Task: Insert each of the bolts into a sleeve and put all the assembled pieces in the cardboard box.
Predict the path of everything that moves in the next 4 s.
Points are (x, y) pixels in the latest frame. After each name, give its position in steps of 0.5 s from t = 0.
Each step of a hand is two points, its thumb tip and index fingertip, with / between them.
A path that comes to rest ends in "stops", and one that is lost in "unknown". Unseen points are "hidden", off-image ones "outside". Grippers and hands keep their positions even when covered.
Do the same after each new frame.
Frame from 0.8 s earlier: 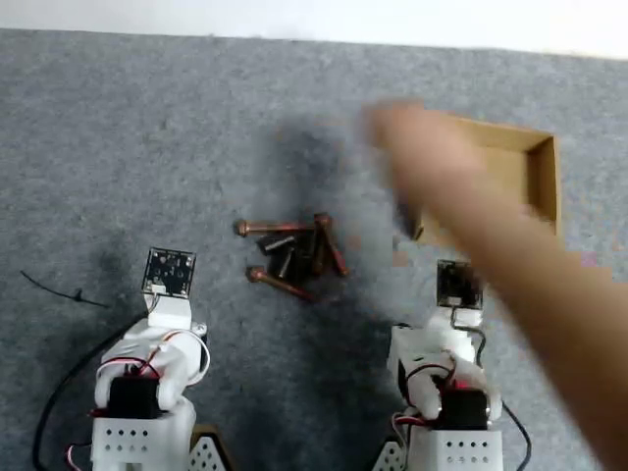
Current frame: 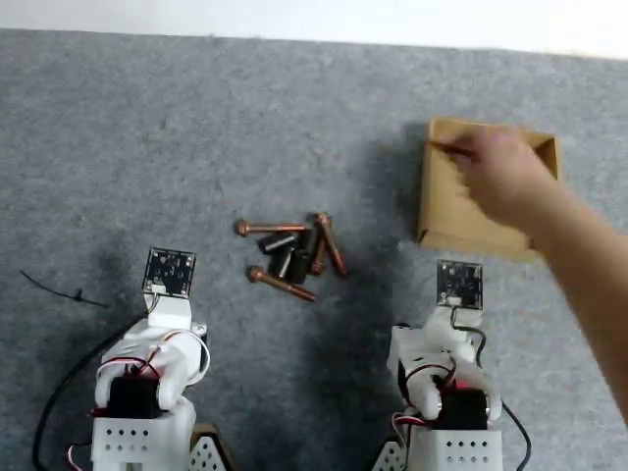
copper bolt: (458, 151) hidden hidden hidden hidden (251, 249) stops
human hand: (455, 159)/(454, 144) (369, 191)/(370, 173) (284, 224)/(287, 201) (225, 235)/(236, 211) (208, 236)/(221, 212) outside outside outside outside

